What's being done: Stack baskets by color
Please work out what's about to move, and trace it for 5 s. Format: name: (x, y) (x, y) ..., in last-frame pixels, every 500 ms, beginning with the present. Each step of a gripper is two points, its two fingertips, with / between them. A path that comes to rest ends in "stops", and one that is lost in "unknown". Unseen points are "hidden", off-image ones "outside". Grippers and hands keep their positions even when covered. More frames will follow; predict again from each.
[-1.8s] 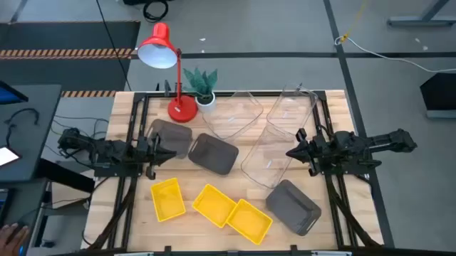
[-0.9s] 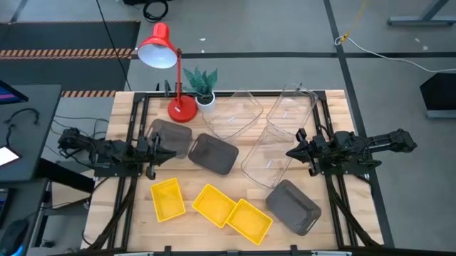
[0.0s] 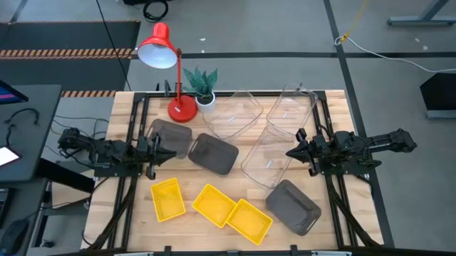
robot's right gripper: (286, 154)/(285, 153) (295, 134)/(295, 133) (297, 119)/(297, 119) (289, 121)/(289, 121) (282, 125)/(282, 125) (281, 144)/(281, 144) (281, 171)/(281, 171) (284, 183)/(284, 182) (280, 193)/(278, 187) (294, 221)/(290, 213) (313, 230)/(308, 223)

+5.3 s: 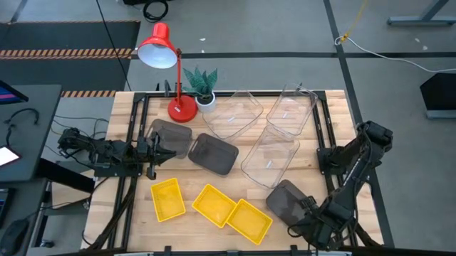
dark gray plastic basket: (294, 207) (294, 207) (294, 205) (286, 199) (264, 191) (244, 177) (226, 161) (207, 146) (209, 148) (210, 151) (212, 153)
robot's right gripper: (316, 232)/(312, 225) (316, 226)/(312, 220) (313, 224)/(312, 222) (314, 219)/(314, 219) (290, 206)/(290, 206) (265, 182)/(265, 182) (246, 164)/(246, 164) (232, 155)/(232, 155) (233, 156)/(233, 156) stops

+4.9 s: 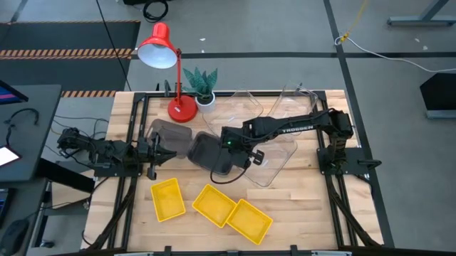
robot's left gripper: (176, 154)/(176, 155) (176, 154)/(176, 155) (175, 153)/(175, 154) (171, 146)/(170, 147) (172, 145)/(173, 147) (168, 147)/(169, 152) (164, 149)/(166, 156) (168, 150)/(169, 157) (182, 151)/(181, 159) (183, 152)/(183, 159) (181, 156)/(181, 157)
robot's right gripper: (236, 158)/(232, 156) (241, 158)/(238, 154) (246, 167)/(245, 164) (255, 166)/(254, 164) (263, 172)/(262, 169) (267, 169)/(266, 166) stops

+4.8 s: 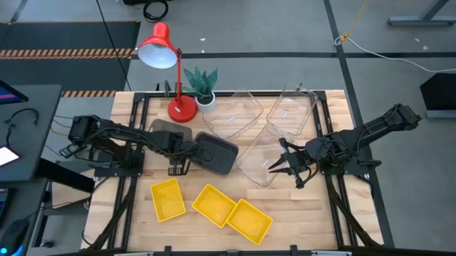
dark gray plastic basket: (170, 139) (166, 130) (170, 127) (193, 134) (215, 145) (215, 150) (212, 149) stops
robot's left gripper: (182, 155)/(182, 159) (175, 154)/(175, 154) (180, 144)/(180, 144) (203, 161)/(203, 161) (224, 169)/(224, 169) (223, 174)/(223, 174) (219, 169)/(219, 170) (214, 163)/(214, 173) (206, 187)/(205, 195) (181, 208)/(183, 215) (173, 210)/(179, 220)

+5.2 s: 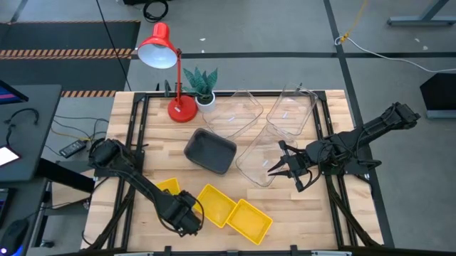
yellow plastic basket: (168, 199) (163, 201) (177, 200) (184, 198) (186, 196) (188, 194) (180, 191) stops
yellow plastic basket: (214, 206) (214, 206) (214, 206) (209, 203) (201, 199) (193, 196) (181, 192) stops
robot's left gripper: (172, 212)/(178, 221) (175, 216)/(176, 217) (180, 215)/(181, 216) (211, 213)/(211, 213) (216, 217)/(216, 217) (202, 206)/(202, 206) (187, 196)/(187, 197) (188, 198)/(190, 202) (189, 204)/(195, 212) (233, 217)/(232, 225) (238, 225)/(235, 233)

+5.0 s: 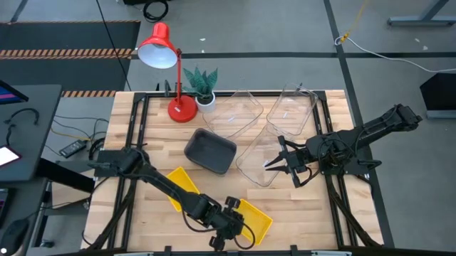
yellow plastic basket: (180, 188) (180, 188) (180, 188) (180, 188) (180, 188) (180, 188) (179, 189) (182, 195) (185, 198) stops
yellow plastic basket: (180, 189) (180, 189) (180, 189) (180, 189) (180, 189) (180, 189) (179, 190) (182, 195) (185, 198) stops
yellow plastic basket: (249, 221) (249, 221) (246, 218) (227, 215) (207, 212) (187, 200) (178, 192) (182, 196) (185, 198) stops
robot's left gripper: (238, 225)/(235, 233) (237, 223)/(234, 231) (231, 224)/(231, 226) (210, 219)/(210, 219) (189, 219)/(189, 219) (166, 206)/(166, 206) (158, 191)/(158, 191) (168, 200)/(166, 201) (180, 196)/(177, 203) (200, 177)/(202, 184) (214, 159)/(216, 164)

